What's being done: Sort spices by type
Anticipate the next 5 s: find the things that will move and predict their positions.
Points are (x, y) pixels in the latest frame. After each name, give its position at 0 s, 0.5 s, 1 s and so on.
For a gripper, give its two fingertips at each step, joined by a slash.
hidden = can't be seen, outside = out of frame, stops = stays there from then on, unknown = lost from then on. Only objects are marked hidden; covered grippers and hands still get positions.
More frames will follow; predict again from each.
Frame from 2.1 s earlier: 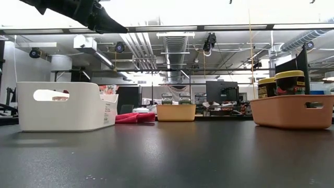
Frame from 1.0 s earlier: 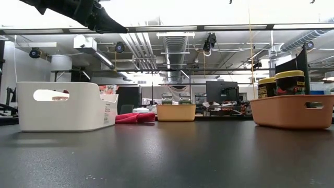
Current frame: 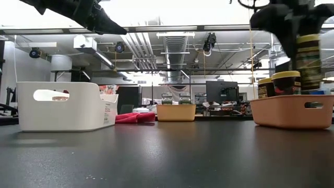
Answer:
yellow-lidded jar with crunchy label: (309, 62) (291, 71) (294, 82) (298, 90) hidden hidden hidden hidden hidden hidden hidden
dark jar with yellow lid: (269, 99) (262, 97) (265, 99) (269, 99) stops
left gripper: (126, 33)/(127, 31) (125, 35)/(126, 33) (125, 36)/(126, 33) (125, 36)/(126, 33) (125, 36)/(126, 33) outside outside (79, 30)/(81, 28) (80, 36)/(82, 34) stops
right gripper: (295, 64)/(312, 62) (278, 72)/(295, 70) (279, 82)/(296, 80) (282, 89)/(299, 87) (280, 84)/(302, 84) (221, 29)/(229, 29) (231, 21)/(237, 19) (241, 13)/(245, 10) (259, 11)/(262, 8) (261, 22)/(263, 20) (260, 25)/(262, 22)

